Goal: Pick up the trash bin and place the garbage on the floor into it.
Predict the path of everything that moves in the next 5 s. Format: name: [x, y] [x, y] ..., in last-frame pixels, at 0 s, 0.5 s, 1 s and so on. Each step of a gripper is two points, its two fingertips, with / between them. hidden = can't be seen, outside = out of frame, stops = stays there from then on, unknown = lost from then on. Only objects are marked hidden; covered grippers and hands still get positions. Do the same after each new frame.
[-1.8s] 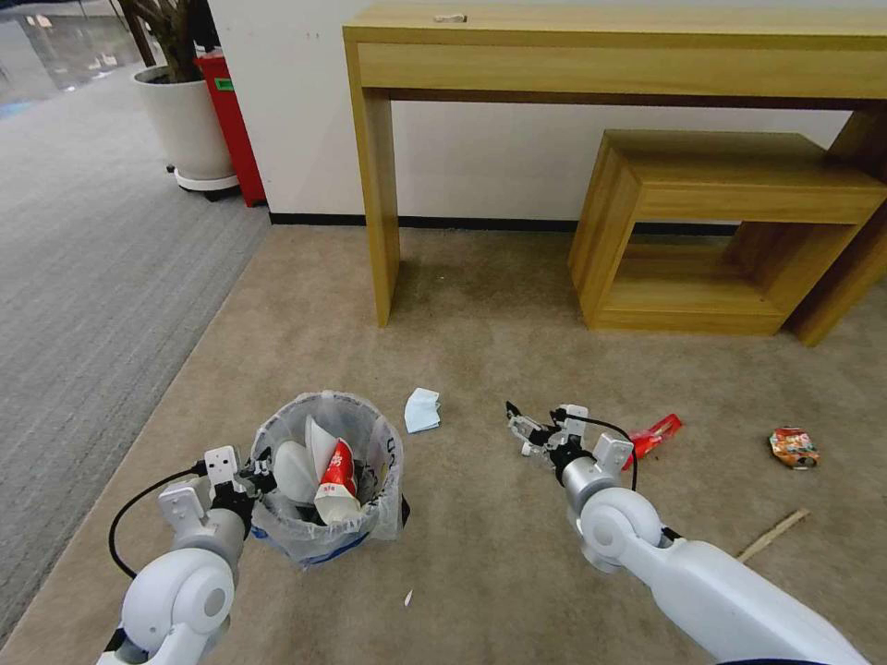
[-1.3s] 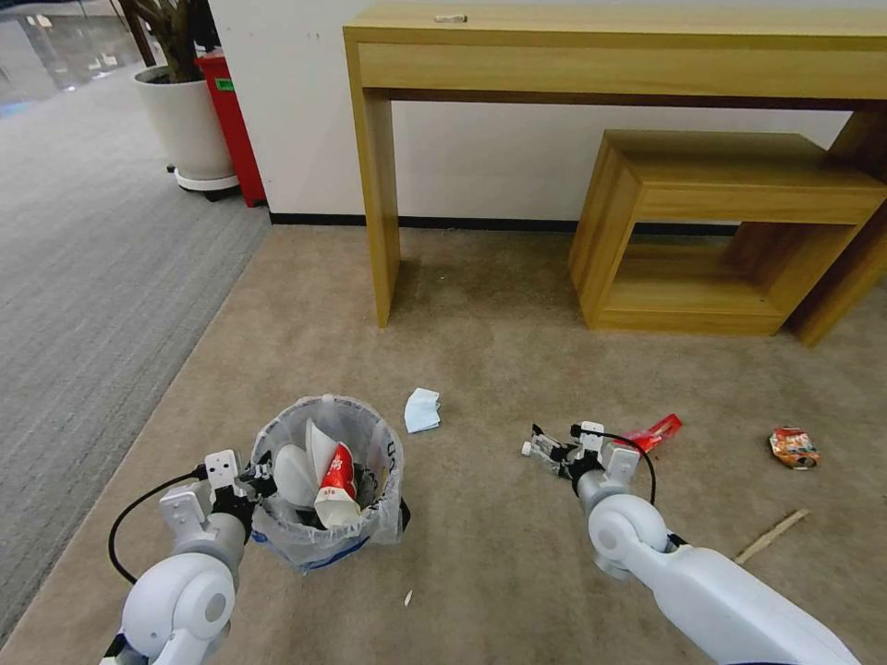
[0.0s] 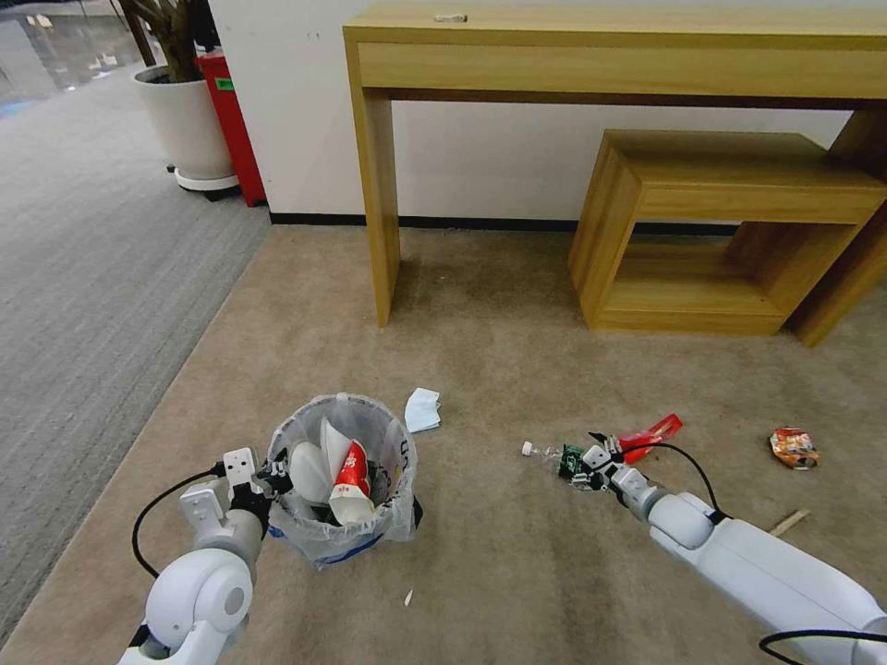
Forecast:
trash bin with plastic liner: [342, 478] [344, 479] [344, 479] [345, 477] [341, 479] [337, 481] [341, 472] [344, 459] [345, 461] [344, 463] [339, 467]
clear plastic bottle with green label: [565, 460] [565, 460] [565, 460] [563, 453] [537, 420] [496, 380] [387, 407] [355, 429] [347, 448] [345, 477] [343, 495]
robot's left gripper: [285, 454]/[286, 454] [285, 455]/[286, 455] [284, 455]/[285, 455] [285, 454]/[286, 453] [279, 457]/[281, 457] [281, 458]/[283, 458] [283, 449]/[285, 449] [284, 435]/[286, 434] [288, 433]/[289, 433] [284, 438]/[286, 437] [278, 443]/[280, 443]
robot's right gripper: [592, 433]/[563, 465] [579, 445]/[553, 476] [592, 449]/[567, 477] [587, 461]/[576, 472] [568, 451]/[568, 451] [519, 397]/[519, 397] [409, 423]/[409, 423] [382, 448]/[382, 448] [387, 459]/[380, 470] [400, 436]/[375, 478] [424, 401]/[389, 446]

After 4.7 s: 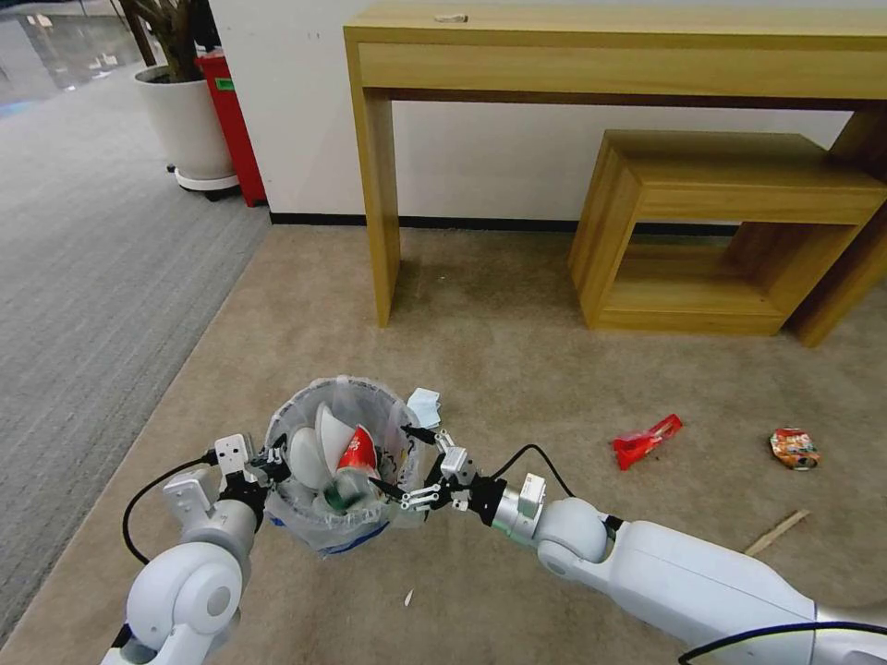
trash bin with plastic liner: [344, 464] [335, 468] [331, 471] [319, 469] [306, 468] [289, 459] [270, 447] [264, 443] [269, 445] [273, 447] [276, 450]
clear plastic bottle with green label: [345, 492] [342, 497] [340, 500] [327, 498] [314, 497] [299, 489] [284, 477] [279, 473] [283, 474] stops
light blue face mask: [423, 410] [423, 410] [423, 410] [423, 410] [423, 410] [423, 410] [423, 410] [423, 418] [423, 430] [423, 442] [423, 454]
robot's left gripper: [284, 440]/[285, 439] [276, 445]/[277, 444] [271, 449]/[272, 448] [268, 451]/[269, 451] [254, 449]/[256, 449] [204, 430]/[205, 430] [192, 425]/[193, 425] [200, 429]/[201, 428] [204, 428]/[205, 428] [205, 429]/[207, 428] [211, 432]/[213, 432]
robot's right gripper: [405, 430]/[374, 481] [446, 377]/[408, 416] [539, 346]/[493, 365] [630, 352]/[578, 365] [662, 376]/[608, 387] [663, 381]/[608, 390] [660, 390]/[606, 400] [665, 393]/[609, 402] [659, 393]/[604, 402] [647, 390]/[593, 400] [631, 392]/[579, 401]

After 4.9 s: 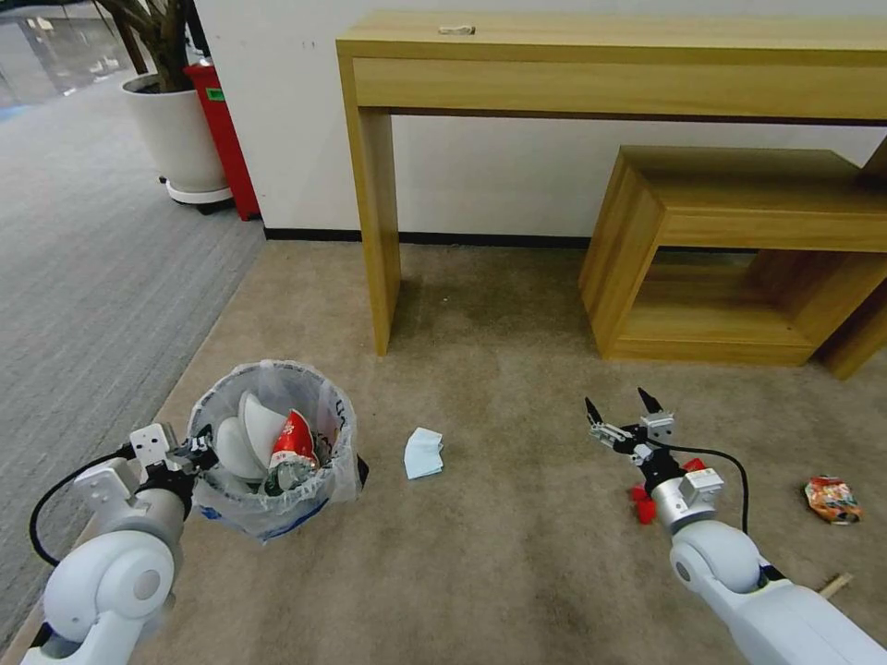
clear plastic bottle with green label: [288, 477] [291, 482] [295, 485] [297, 485] [298, 485] [297, 485] [301, 484] stops
robot's right gripper: [640, 391]/[587, 401] [587, 402]/[541, 406] [531, 420]/[491, 420] [498, 452]/[460, 456] [466, 460]/[429, 465] [450, 458]/[413, 466] [454, 452]/[417, 459] [447, 451]/[410, 460] [431, 457]/[395, 469] [428, 460]/[408, 468] [424, 465]/[423, 466]

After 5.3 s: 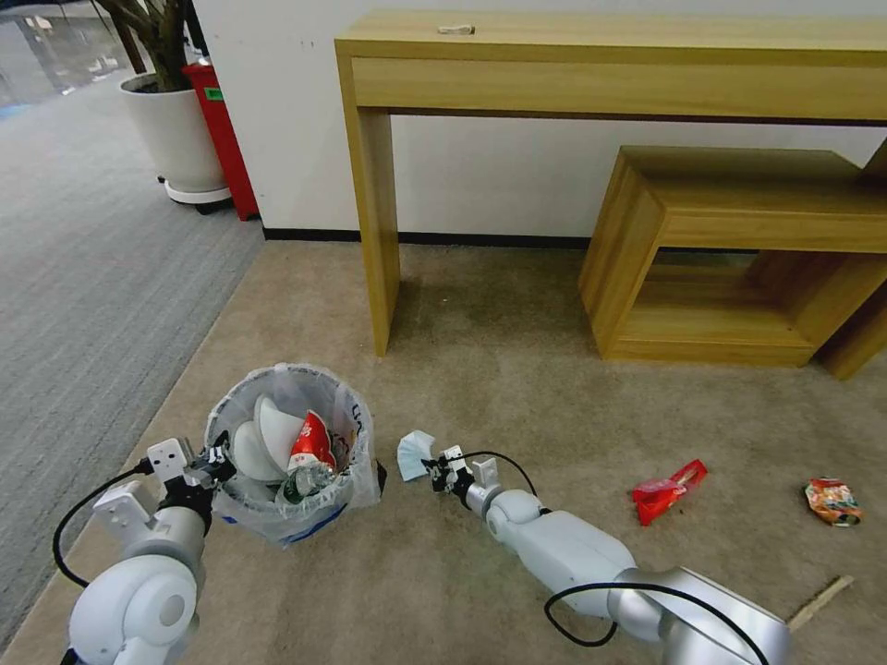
light blue face mask: [416, 454] [422, 403] [399, 373] [335, 390] [322, 416] [317, 436] [323, 444] [324, 453] [317, 443] [307, 435] [302, 430]
robot's left gripper: [226, 437]/[227, 436] [225, 445]/[227, 445] [233, 448]/[234, 448] [233, 438]/[234, 438] [233, 430]/[234, 430] [234, 429]/[235, 428] [233, 439]/[235, 438] [238, 444]/[240, 444] [232, 434]/[233, 434] [220, 425]/[221, 425] [214, 419]/[215, 419]
robot's right gripper: [424, 461]/[424, 461] [424, 423]/[424, 423] [418, 380]/[418, 380] [340, 418]/[340, 418] [329, 443]/[329, 443] [339, 443]/[330, 454] [376, 393]/[344, 422] [419, 355]/[378, 379] [513, 298]/[469, 302] [635, 283]/[585, 273] [731, 302]/[671, 287]

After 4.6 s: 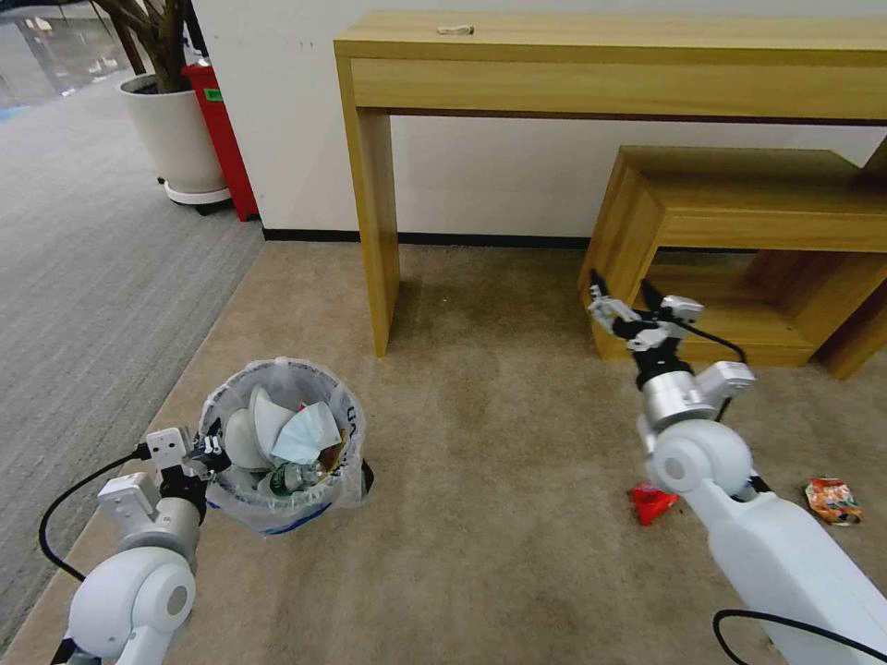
robot's right gripper: [654, 281]/[602, 270] [741, 315]/[679, 298] [759, 355]/[693, 337] [756, 364]/[690, 345] [756, 364]/[690, 346] [750, 366]/[684, 348] [743, 365]/[678, 348] [736, 365]/[672, 349] [732, 364]/[667, 349] stops

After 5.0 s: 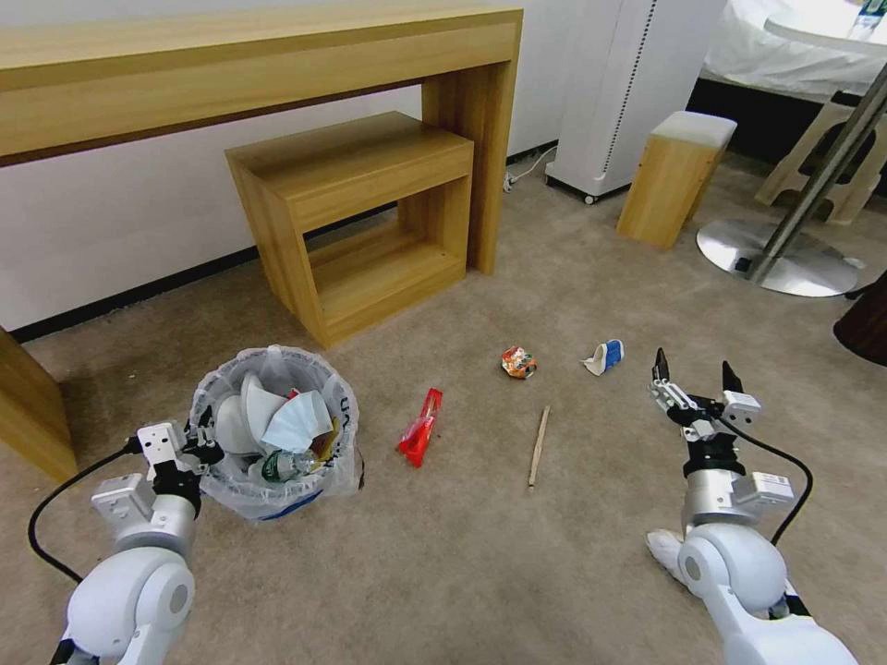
trash bin with plastic liner: [274, 432] [270, 431] [269, 429] [270, 435] [268, 443] [271, 446] [274, 448] [274, 448] [274, 448] [274, 447] [285, 450]
clear plastic bottle with green label: [284, 465] [281, 465] [280, 464] [280, 468] [277, 475] [280, 478] [283, 480] [284, 480] [284, 480] [283, 479] [292, 482]
light blue face mask: [297, 421] [292, 421] [292, 420] [291, 425] [288, 434] [291, 436] [293, 439] [294, 439] [294, 438] [293, 438] [304, 441]
crumpled white plastic bag: [692, 568] [692, 568] [707, 605] [707, 605] [707, 605] [707, 605] [707, 605] [695, 592] [681, 575] [653, 537] [567, 445]
robot's left gripper: [209, 411]/[210, 411] [203, 411]/[204, 411] [202, 410]/[204, 410] [203, 413]/[205, 413] [202, 423]/[204, 423] [208, 427]/[210, 427] stops
robot's right gripper: [726, 365]/[661, 352] [710, 367]/[646, 356] [706, 367]/[642, 356] [714, 363]/[647, 359] [744, 413]/[677, 417] [718, 504]/[662, 523] [754, 632]/outside [757, 608]/[707, 638] [735, 605]/[703, 621] [651, 545]/[647, 547] [552, 439]/[552, 440]

